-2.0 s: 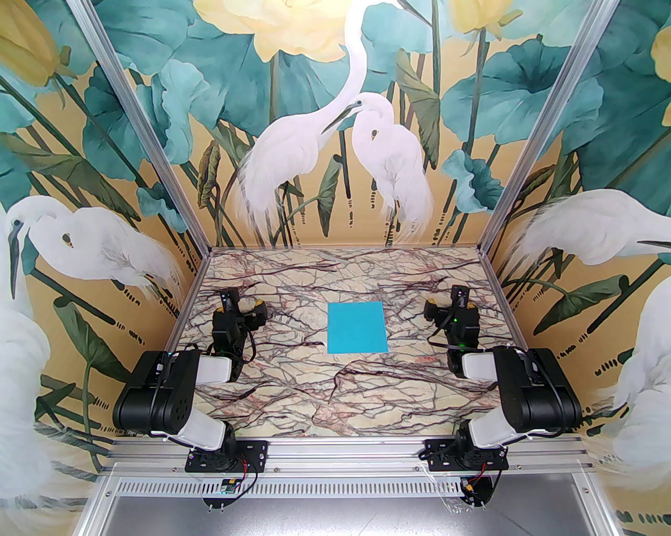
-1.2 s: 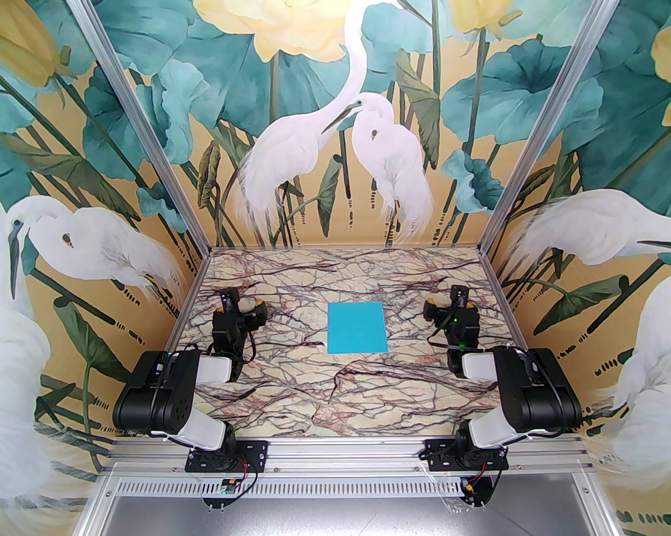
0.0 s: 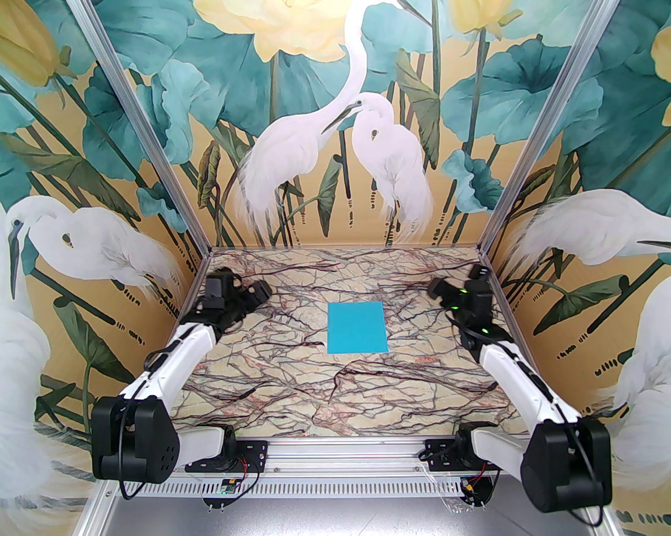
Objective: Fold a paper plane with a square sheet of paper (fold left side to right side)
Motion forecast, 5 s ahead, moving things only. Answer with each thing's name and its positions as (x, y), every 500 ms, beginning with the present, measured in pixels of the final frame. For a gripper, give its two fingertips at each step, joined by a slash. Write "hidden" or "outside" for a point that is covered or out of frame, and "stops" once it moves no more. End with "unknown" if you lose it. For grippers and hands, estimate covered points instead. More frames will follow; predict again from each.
left gripper: (238, 310)/(241, 314) (295, 326)/(297, 331) (320, 325)/(321, 329) (326, 325)/(327, 329) (330, 325)/(331, 329) (339, 323)/(339, 327) (344, 317)/(344, 322) (343, 314)/(342, 319) (340, 316)/(337, 325) stops
right gripper: (457, 307)/(453, 310) (402, 322)/(400, 326) (384, 328)/(384, 332) stops

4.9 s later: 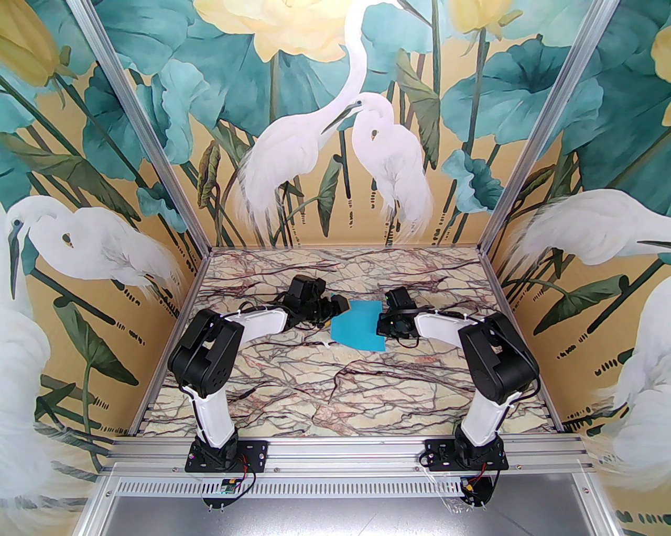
left gripper: (334, 313)/(332, 323) (344, 313)/(342, 323) (354, 313)/(350, 323) (359, 312)/(354, 322) (362, 312)/(358, 322) (362, 313)/(358, 323) (358, 314)/(355, 323) (353, 318)/(351, 322) (355, 322)/(354, 326) stops
right gripper: (382, 330)/(382, 334) (381, 330)/(381, 334) (381, 330)/(381, 334) (385, 325)/(386, 330) (381, 316)/(386, 327) (379, 317)/(385, 327) (379, 318)/(385, 328) (382, 319)/(387, 328) stops

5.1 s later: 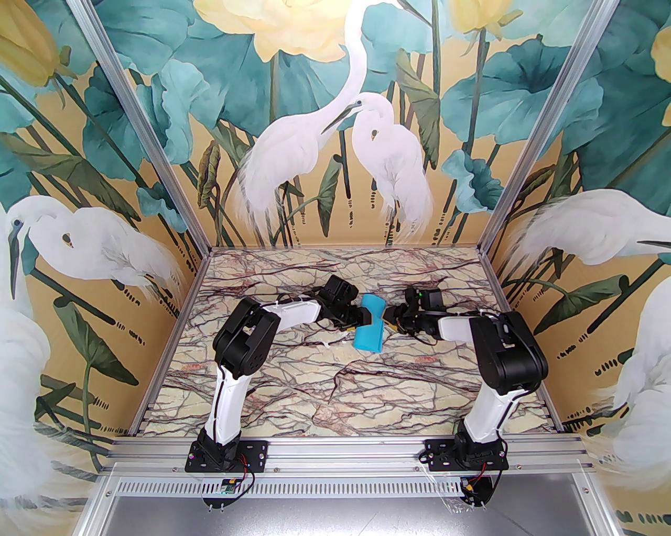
right gripper: (385, 321)/(390, 329) (397, 316)/(402, 323) (399, 318)/(404, 326) (399, 319)/(404, 326) (397, 322)/(401, 328) (390, 327)/(393, 332) (385, 329)/(389, 333) stops

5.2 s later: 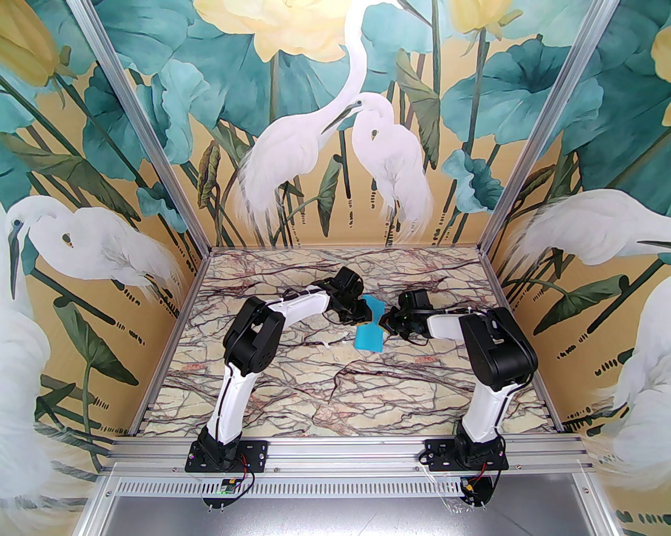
left gripper: (360, 322)/(359, 326) (358, 324)/(357, 327) (356, 325)/(355, 328) (357, 319)/(356, 322) (358, 313)/(357, 316) (357, 322)/(356, 325) (356, 331)/(355, 334) (355, 339)/(354, 342) (354, 339)/(353, 342) (355, 320)/(354, 323) (356, 305)/(355, 308)

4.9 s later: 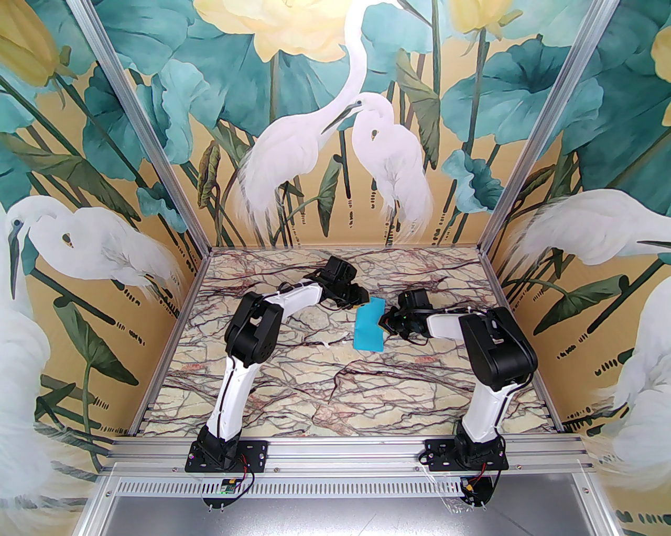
right gripper: (382, 327)/(385, 331) (382, 326)/(385, 330) (382, 326)/(385, 330) (380, 325)/(383, 329) (372, 325)/(375, 329) (361, 327)/(364, 331) (359, 333)/(362, 336) (359, 337)/(362, 340) (359, 342)/(362, 345) (359, 350)/(362, 353) (359, 352)/(362, 355)

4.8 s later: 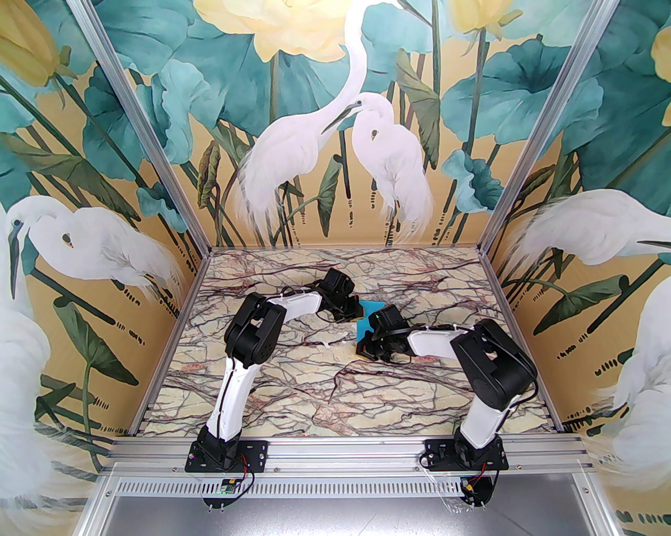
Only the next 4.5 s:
left gripper: (356, 317)/(355, 320) (356, 317)/(355, 320) (356, 317)/(355, 320) (355, 322)/(354, 325) (355, 317)/(354, 320) (354, 310)/(353, 313) (351, 303)/(350, 306) (346, 298)/(345, 302) (348, 307)/(347, 310) (355, 322)/(354, 326)
right gripper: (360, 355)/(363, 358) (359, 345)/(362, 348) (358, 344)/(361, 347) (358, 344)/(361, 348) (358, 345)/(361, 348) (358, 345)/(361, 349) (358, 346)/(361, 350) (362, 339)/(366, 342) (376, 337)/(379, 340) (388, 351)/(391, 354)

